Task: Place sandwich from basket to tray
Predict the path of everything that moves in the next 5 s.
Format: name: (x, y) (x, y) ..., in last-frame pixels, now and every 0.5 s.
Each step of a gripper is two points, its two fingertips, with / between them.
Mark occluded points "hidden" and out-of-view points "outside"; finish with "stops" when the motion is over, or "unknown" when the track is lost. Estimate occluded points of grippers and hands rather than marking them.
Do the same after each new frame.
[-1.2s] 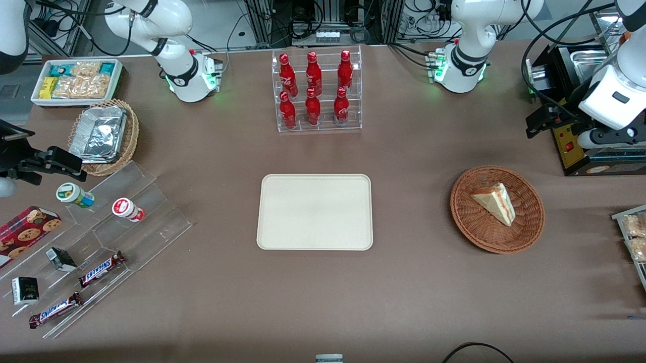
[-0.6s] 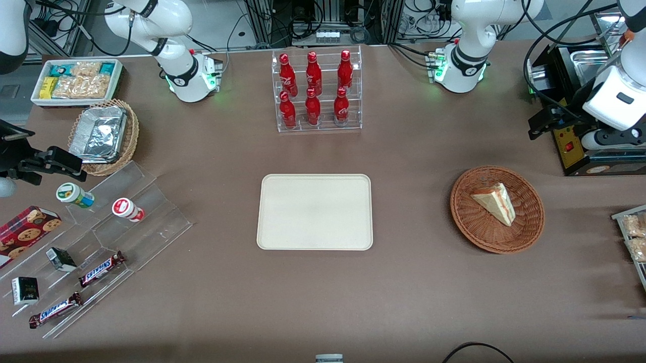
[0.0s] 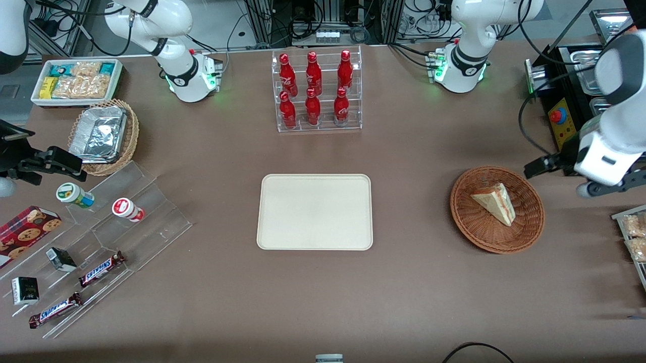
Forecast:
triangular sandwich: (496, 203) (496, 203) (496, 203) (495, 203) (493, 206) hidden hidden hidden hidden hidden (340, 210)
gripper: (527, 175)/(561, 166) (511, 199)/(535, 185) (495, 210)/(513, 191) (487, 209)/(501, 193) (487, 207)/(493, 201) (455, 216)/(464, 212) (383, 215)/(390, 214) (352, 208)/(360, 208) (338, 205)/(348, 205) (329, 210)/(356, 210) (398, 211)/(432, 205)

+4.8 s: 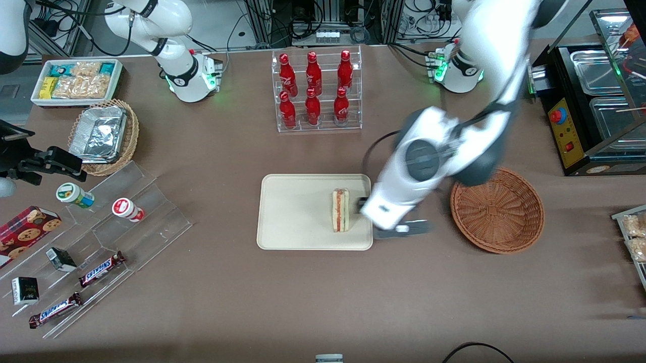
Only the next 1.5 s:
gripper: (366, 213)/(398, 209) (450, 202)/(485, 195) (507, 154)/(546, 149) (530, 133)/(573, 129)

